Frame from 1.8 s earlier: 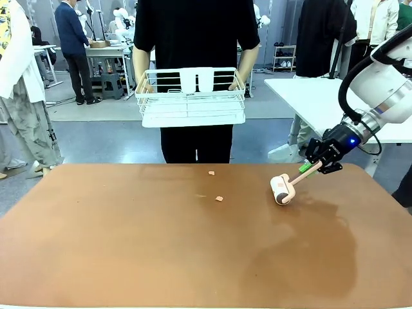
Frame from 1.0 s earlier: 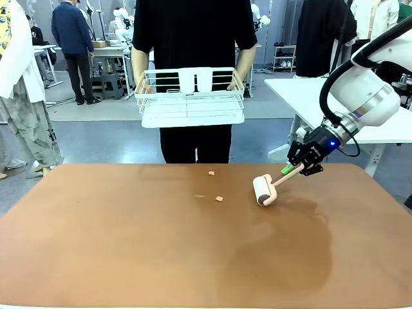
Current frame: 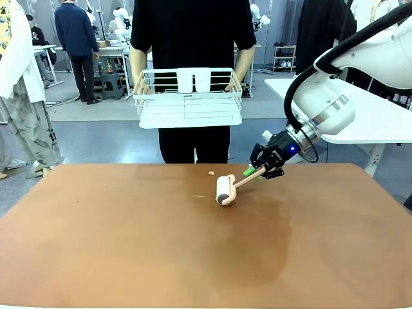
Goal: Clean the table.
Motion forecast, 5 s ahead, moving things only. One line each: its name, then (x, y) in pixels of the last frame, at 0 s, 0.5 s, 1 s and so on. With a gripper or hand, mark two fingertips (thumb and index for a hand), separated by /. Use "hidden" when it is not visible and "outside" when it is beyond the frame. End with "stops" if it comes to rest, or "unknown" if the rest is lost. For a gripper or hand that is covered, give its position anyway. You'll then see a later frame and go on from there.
pink lint roller: (234, 187) (220, 186) (205, 186) (198, 180) (205, 166) (233, 155) (277, 145) (300, 145) (302, 146) (299, 147) (283, 151)
robot's right gripper: (249, 180)/(247, 178) (234, 181)/(231, 179) (217, 182)/(215, 181) (208, 182)/(206, 180) (213, 169)/(209, 165) (247, 150)/(243, 145) (292, 142)/(288, 137) (320, 138)/(316, 133) (319, 141)/(316, 137) (320, 141)/(317, 136) (297, 143)/(293, 139)

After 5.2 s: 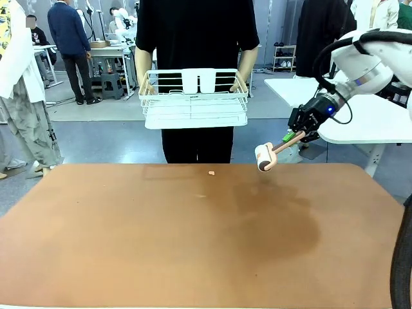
pink lint roller: (274, 153) (266, 158) (254, 163) (243, 166) (231, 171) (218, 172) (209, 172) (212, 162) (220, 144) (236, 124) (274, 108)
small orange paper scrap: (211, 173) (211, 173) (211, 173) (211, 173) (211, 173) hidden (200, 171) (201, 162) (208, 145) (224, 126) (265, 114)
robot's right gripper: (289, 146)/(286, 142) (280, 151)/(277, 147) (266, 156)/(263, 152) (256, 160)/(253, 156) (245, 166)/(241, 162) (232, 168)/(229, 164) (224, 168)/(221, 163) (226, 162)/(223, 158) (232, 134)/(229, 130) (250, 118)/(246, 114) (286, 101)/(281, 98)

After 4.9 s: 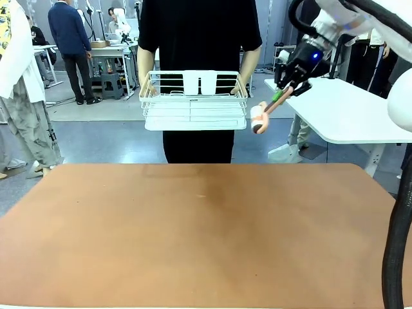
pink lint roller: (266, 113) (308, 87) (333, 102) (352, 125) (355, 145) (355, 150) stops
white wire dish rack: (194, 102) (197, 102) (203, 103) (212, 103) (220, 104) (220, 105) (218, 106) (216, 127) (212, 152) (209, 178) (209, 179)
small orange paper scrap: (256, 118) (299, 97) (325, 111) (344, 134) (346, 154) (346, 159) stops
hand on the left: (156, 94)/(151, 100) (159, 94)/(154, 100) (165, 95)/(160, 101) (173, 96)/(168, 102) (180, 96)/(175, 102) (181, 96)/(175, 102) (180, 97)/(174, 103) (172, 113)/(165, 120) (162, 133)/(154, 142) (152, 153)/(143, 164) (153, 151)/(145, 160)
hand on the right: (231, 93)/(238, 98) (234, 93)/(240, 99) (240, 94)/(246, 100) (248, 95)/(254, 101) (256, 97)/(263, 103) (256, 98)/(263, 104) (257, 99)/(263, 105) (257, 115)/(264, 122) (257, 134)/(264, 142) (257, 153)/(265, 162) (257, 153)/(263, 161)
robot's right gripper: (278, 104)/(273, 101) (318, 75)/(311, 74) (343, 83)/(336, 83) (365, 108)/(358, 107) (371, 136)/(363, 136) stops

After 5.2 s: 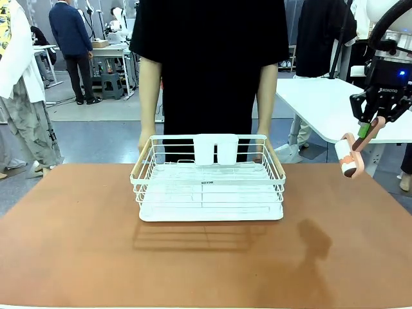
pink lint roller: (355, 150) (350, 148) (344, 145) (339, 143) (333, 155) (328, 167) (326, 174) (322, 175) (319, 175) (322, 179) (323, 184)
small orange paper scrap: (346, 160) hidden hidden hidden hidden hidden hidden hidden hidden hidden (319, 178)
hand on the left: (153, 151)/(146, 159) (162, 152)/(155, 159) (171, 153)/(165, 159) (180, 154)/(174, 159) (168, 153)/(162, 158) (158, 150)/(152, 156) (153, 148)/(146, 154) (150, 148)/(143, 153) (149, 147)/(142, 152) (150, 146)/(144, 151) (157, 146)/(150, 152)
hand on the right: (257, 153)/(262, 161) (260, 152)/(265, 159) (263, 150)/(268, 157) (265, 149)/(270, 154) (247, 149)/(252, 153) (232, 146)/(237, 151) (224, 142)/(230, 148) (221, 141)/(226, 146) (218, 140)/(224, 145) (220, 140)/(226, 145) (224, 140)/(230, 146)
robot's right gripper: (371, 137)/(362, 136) (371, 137)/(362, 136) (364, 137)/(356, 135) (347, 132)/(341, 128) (341, 142)/(338, 137) (333, 162)/(330, 157) (330, 165)/(327, 160) (325, 168)/(324, 162) (326, 171)/(324, 165) (332, 188)/(326, 165) (342, 194)/(331, 169)

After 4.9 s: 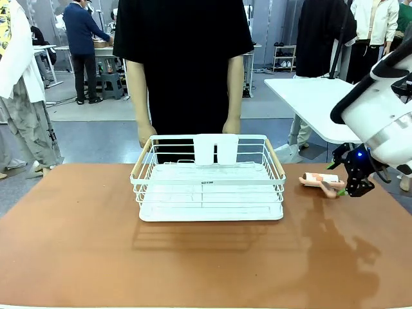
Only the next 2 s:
hand on the left: (156, 145)/(149, 151) (160, 148)/(154, 154) (165, 149)/(160, 154) (174, 152)/(168, 156) (176, 153)/(169, 157)
hand on the right: (223, 140)/(229, 145) (227, 143)/(232, 148) (234, 146)/(239, 151) (241, 149)/(248, 154) (243, 150)/(248, 154)
robot's right gripper: (340, 194)/(330, 169) (347, 181)/(335, 156) stops

